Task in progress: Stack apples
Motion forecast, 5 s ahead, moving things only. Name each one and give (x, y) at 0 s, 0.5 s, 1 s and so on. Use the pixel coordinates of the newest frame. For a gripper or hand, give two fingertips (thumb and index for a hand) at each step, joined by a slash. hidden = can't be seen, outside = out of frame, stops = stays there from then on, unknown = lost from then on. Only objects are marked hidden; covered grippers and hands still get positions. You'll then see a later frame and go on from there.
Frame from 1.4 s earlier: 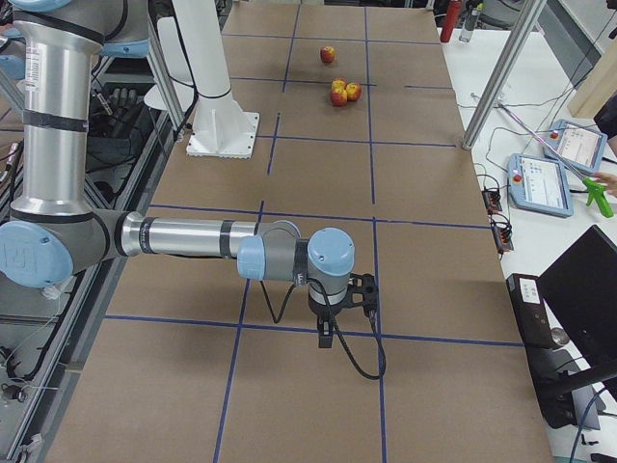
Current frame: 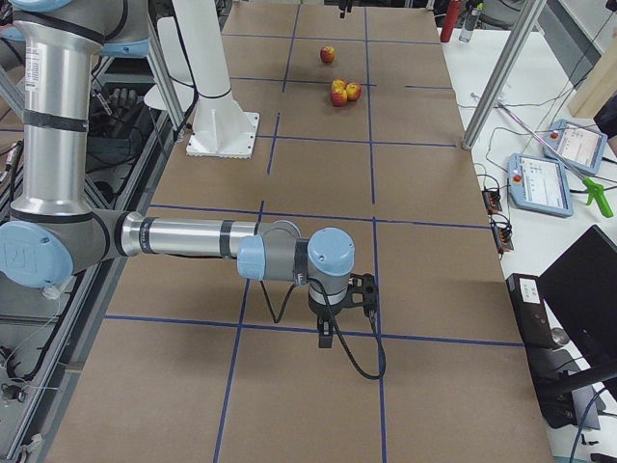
red-yellow apple: (328, 54) (328, 54) (328, 54) (328, 54) (327, 54) (326, 55) (327, 56) (334, 61) (340, 65) (344, 70) (342, 74)
right gripper: (342, 18)/(343, 13) (336, 30)/(337, 24) (330, 41)/(331, 35) (325, 51)/(326, 45) (325, 54)/(326, 48) (326, 57)/(327, 51) (328, 60)/(329, 54) (335, 66)/(336, 60) (342, 72)/(343, 66) (347, 78)/(348, 72) (345, 82)/(346, 76)

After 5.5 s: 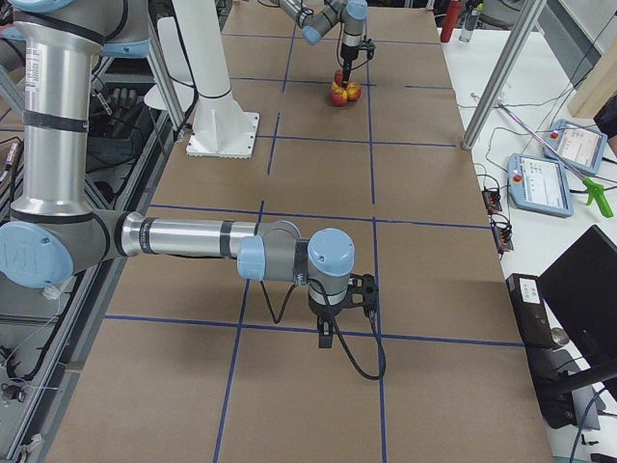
right gripper: (344, 87)/(345, 80) (346, 87)/(346, 80) (347, 88)/(348, 81) (348, 87)/(349, 79) (349, 68)/(350, 60) (351, 49)/(352, 42) outside outside outside outside outside

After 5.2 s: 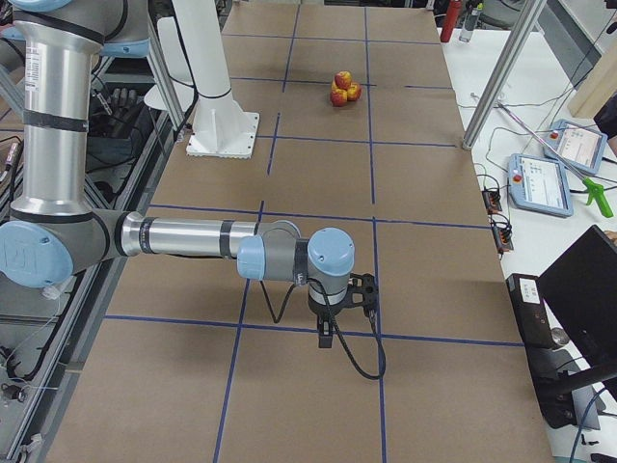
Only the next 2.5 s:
human hand: (612, 240)/(604, 231) (612, 240)/(605, 231) (612, 240)/(605, 231) (612, 240)/(605, 231) (612, 240)/(605, 231) (612, 209)/(605, 203)

